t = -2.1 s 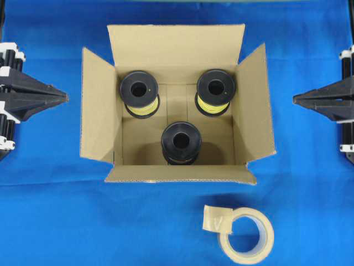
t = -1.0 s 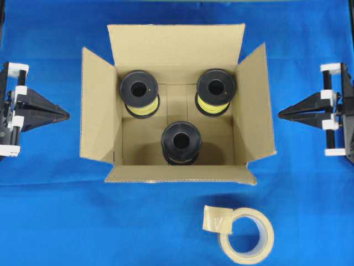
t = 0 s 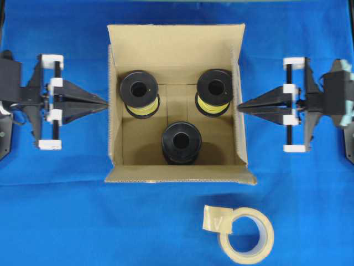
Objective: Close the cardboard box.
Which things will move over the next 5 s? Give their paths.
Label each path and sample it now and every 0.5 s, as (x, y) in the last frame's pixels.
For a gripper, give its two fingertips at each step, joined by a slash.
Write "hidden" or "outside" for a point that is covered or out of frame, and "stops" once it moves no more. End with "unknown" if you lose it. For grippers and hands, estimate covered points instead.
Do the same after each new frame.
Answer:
cardboard box: (178, 105) (178, 105) (178, 105) (178, 103) (178, 99) (178, 99) (178, 99) (178, 99) (178, 99) (178, 96) (178, 95)
robot's left gripper: (105, 105)/(105, 107) (135, 114)/(135, 117) (145, 115)/(145, 117) (177, 79)/(177, 82) (196, 63)/(196, 65) (198, 65)/(199, 67) stops
robot's right gripper: (241, 111)/(241, 106) (218, 119)/(218, 114) (216, 120)/(216, 115) (214, 120)/(214, 116) (210, 121)/(210, 117) (210, 121)/(210, 117) (224, 132)/(223, 127) (251, 205)/(249, 200) (245, 211)/(243, 206) (236, 142)/(236, 137) (227, 128)/(227, 124)

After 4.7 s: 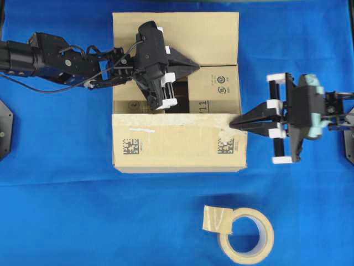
cardboard box: (178, 94) (178, 95) (178, 95) (178, 95) (178, 97) (178, 105) (178, 112) (178, 118) stops
robot's left gripper: (199, 67)/(199, 69) (199, 68)/(199, 71) (203, 46)/(204, 49) outside outside/(174, 1) (180, 9)/(181, 11) (188, 63)/(188, 66) (183, 98)/(184, 101) (178, 102)/(178, 104) (178, 102)/(178, 104) (180, 105)/(180, 107)
robot's right gripper: (234, 127)/(234, 122) (225, 128)/(226, 124) (225, 128)/(225, 124) (225, 128)/(225, 124) (224, 128)/(225, 123) (224, 128)/(224, 123) (224, 128)/(224, 123) (224, 128)/(224, 123) (224, 124)/(224, 120) (224, 115)/(224, 111) (224, 115)/(224, 111)

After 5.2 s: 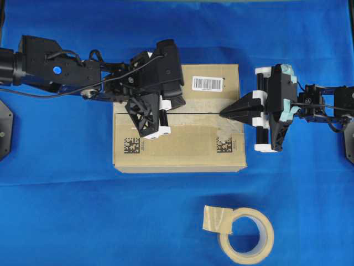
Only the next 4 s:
robot's left gripper: (180, 106)/(181, 108) (158, 107)/(158, 109) (130, 108)/(130, 111) (130, 112)/(130, 115) stops

